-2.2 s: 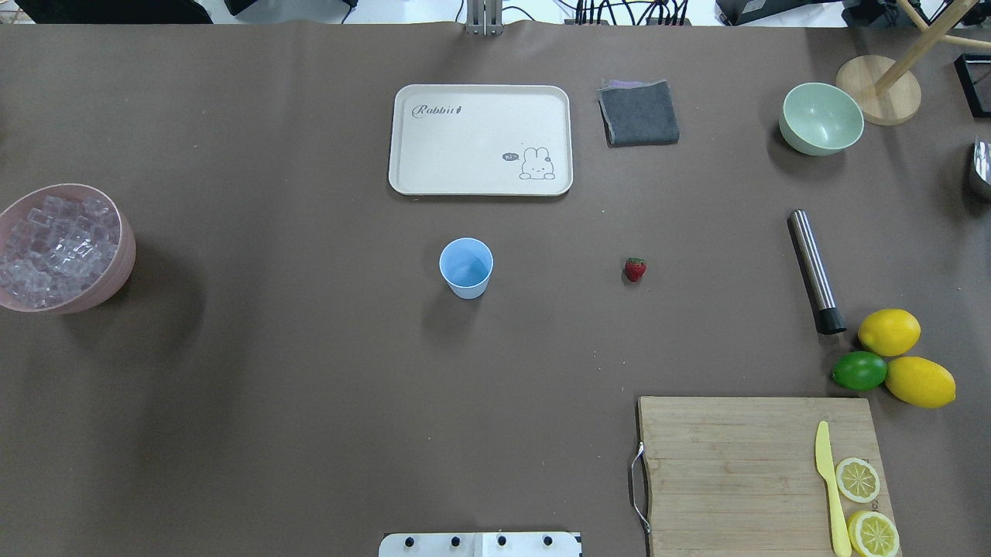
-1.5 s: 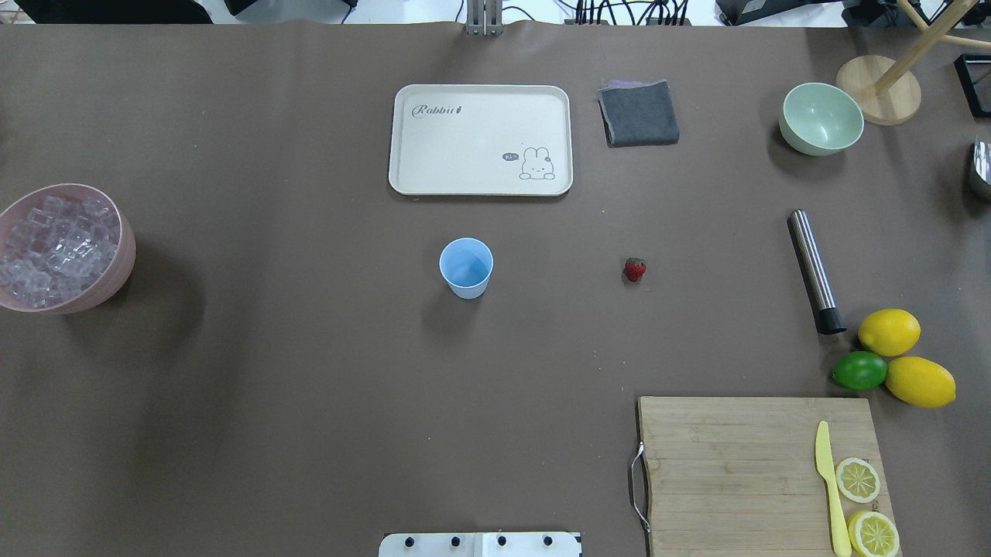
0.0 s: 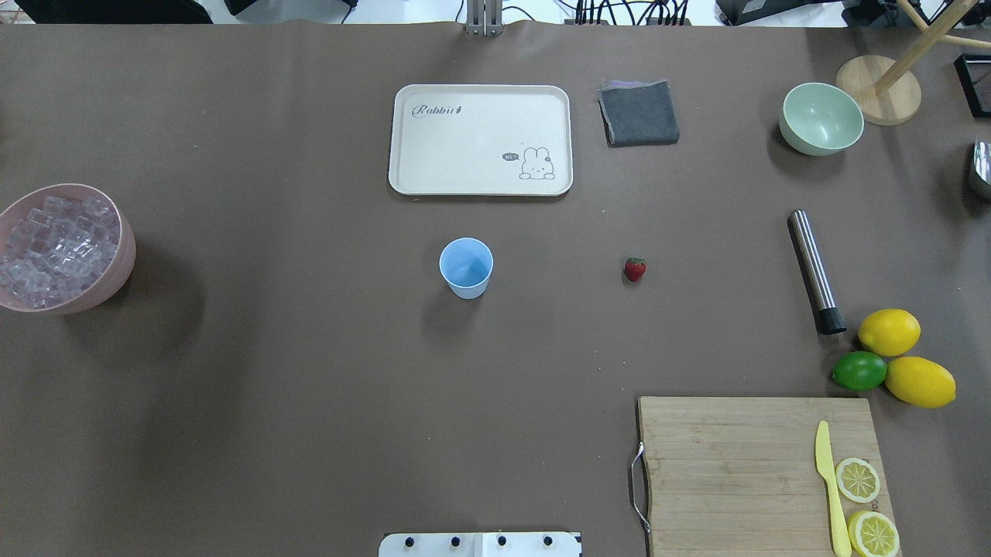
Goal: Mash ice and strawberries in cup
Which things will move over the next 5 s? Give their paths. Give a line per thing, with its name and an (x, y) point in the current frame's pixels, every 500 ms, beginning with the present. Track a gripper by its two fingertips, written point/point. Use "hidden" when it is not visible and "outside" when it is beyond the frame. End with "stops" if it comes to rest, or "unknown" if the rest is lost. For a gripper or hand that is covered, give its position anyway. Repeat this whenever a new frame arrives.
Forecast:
robot's left gripper: outside outside outside outside outside outside outside/(43, 237) (15, 238)/(69, 258) (20, 248)/(71, 268) stops

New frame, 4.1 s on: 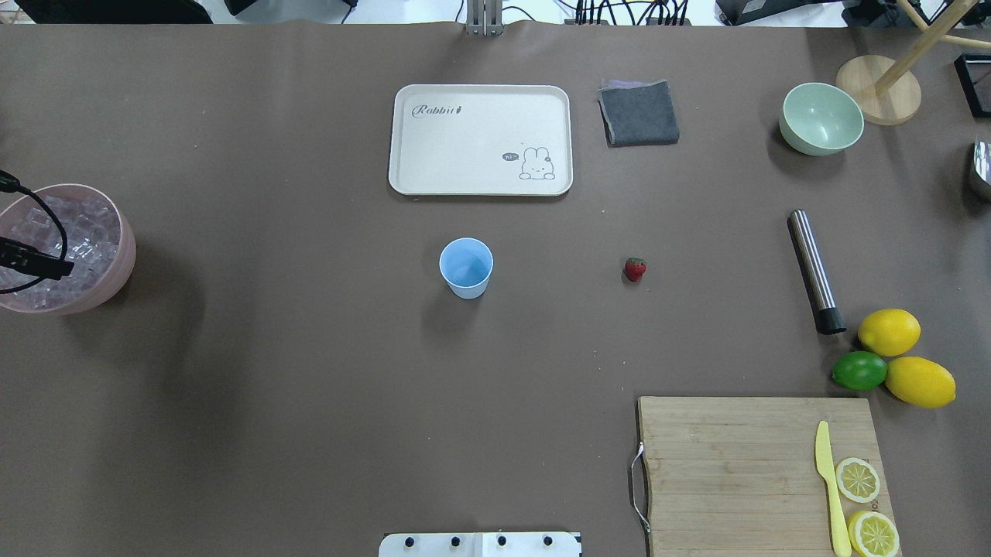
clear ice cube: (40, 272) (40, 272) (40, 272) (40, 272) (40, 272) (40, 272) (40, 272) (39, 271) (43, 267) (53, 250) (137, 207)
robot's left gripper: (20, 249)/(69, 269) (23, 249)/(67, 272) (23, 243)/(64, 271) (22, 244)/(61, 271) (12, 251)/(47, 274) (13, 254)/(40, 272) (5, 251)/(43, 276) (17, 257)/(40, 272) (29, 254)/(44, 263) (40, 242)/(55, 251) (108, 182)/(125, 189)

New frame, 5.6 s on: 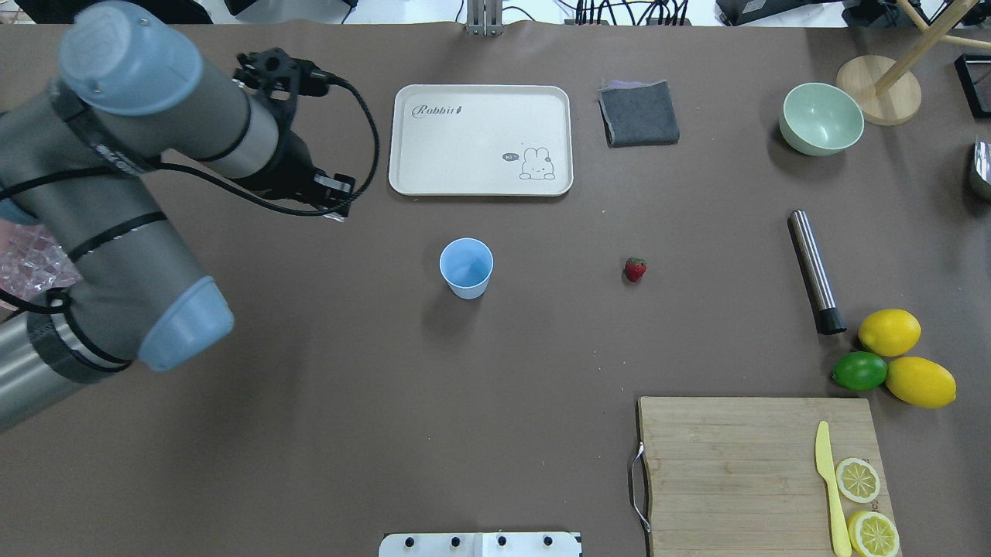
clear ice cube: (336, 213) (458, 238) (467, 253) (468, 273) stops
robot's left gripper: (325, 203)/(342, 207) (438, 236)/(457, 240) (454, 244)/(472, 248) (427, 229)/(479, 241) (304, 193)/(358, 218) (156, 191)/(199, 237) (35, 195)/(65, 251) outside/(15, 268) outside/(17, 278) (1, 243)/(17, 281) (5, 248)/(19, 282)

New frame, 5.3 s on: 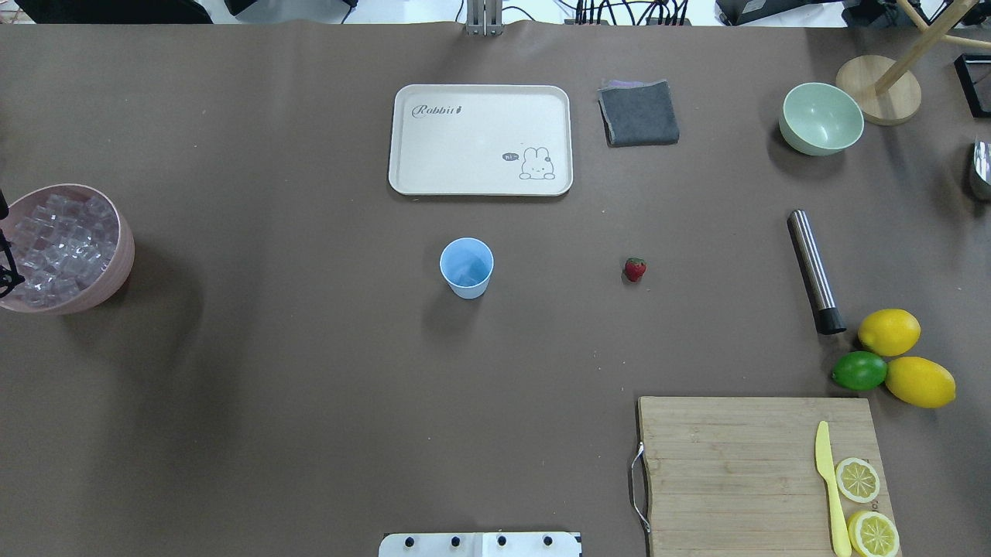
clear ice cube: (22, 280) (20, 277) (12, 257) (31, 228) (131, 203) (305, 232) (425, 269) (447, 269) (468, 269) stops
robot's left gripper: (5, 250)/(18, 282) (6, 251)/(16, 280) (1, 250)/(7, 263) (19, 222)/(25, 235) (117, 190)/(127, 199) (308, 227)/(322, 233) (434, 263)/(450, 268) (455, 258)/(471, 262) (444, 250)/(487, 262) (338, 211)/(391, 228) (122, 194)/(175, 217)

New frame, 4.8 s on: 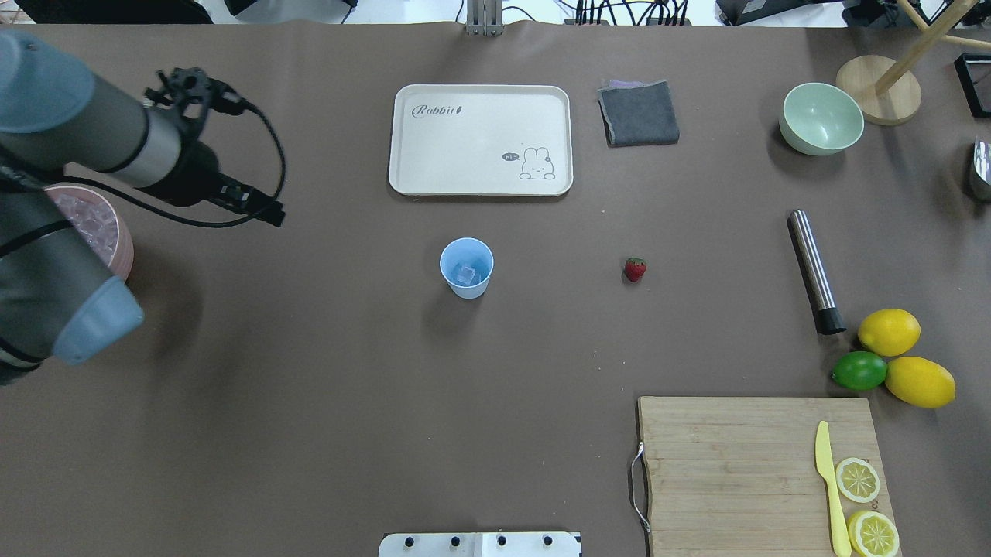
clear ice cube: hidden hidden hidden (46, 288) (46, 288) (65, 279) (118, 254) (170, 230) (278, 242) (393, 259) (462, 267)
robot's left gripper: (225, 198)/(278, 219) (23, 201)/(77, 228) outside/(24, 253) outside/(44, 272) (12, 259)/(54, 282) (29, 268)/(47, 277) (38, 259)/(50, 266) (149, 216)/(162, 222) (323, 234)/(336, 238) (422, 254)/(437, 257) (459, 254)/(473, 257)
robot's right gripper: outside outside outside outside outside outside outside outside outside (912, 208)/(962, 207) (809, 240)/(861, 231)

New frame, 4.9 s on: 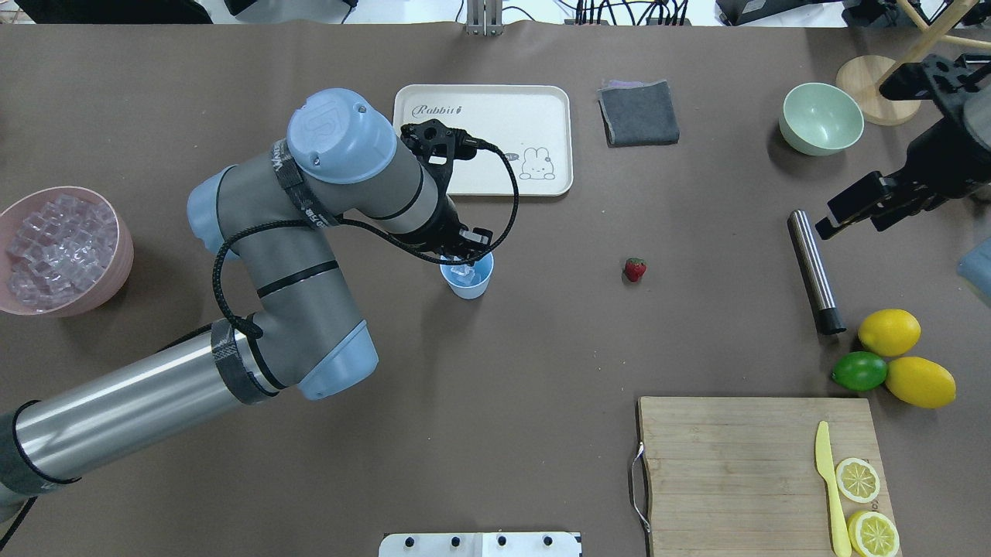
red strawberry: (635, 269) (635, 269) (635, 269) (635, 269) (635, 269) (636, 269) (621, 265) (555, 241) (496, 245) (474, 261) (475, 271)
robot's left gripper: (457, 255)/(471, 258) (449, 240)/(480, 247) (371, 207)/(425, 221) (243, 180)/(297, 191) (85, 169)/(142, 182) (37, 168)/(96, 182) outside/(18, 186) outside outside stops
robot's right gripper: (822, 234)/(874, 226) (739, 264)/(793, 251) (669, 274)/(722, 264) (633, 272)/(684, 266) (618, 268)/(664, 262) (618, 271)/(650, 266) (608, 266)/(626, 264) (543, 239)/(563, 239) (478, 241)/(499, 243) (459, 260)/(480, 262) (450, 268)/(485, 271)

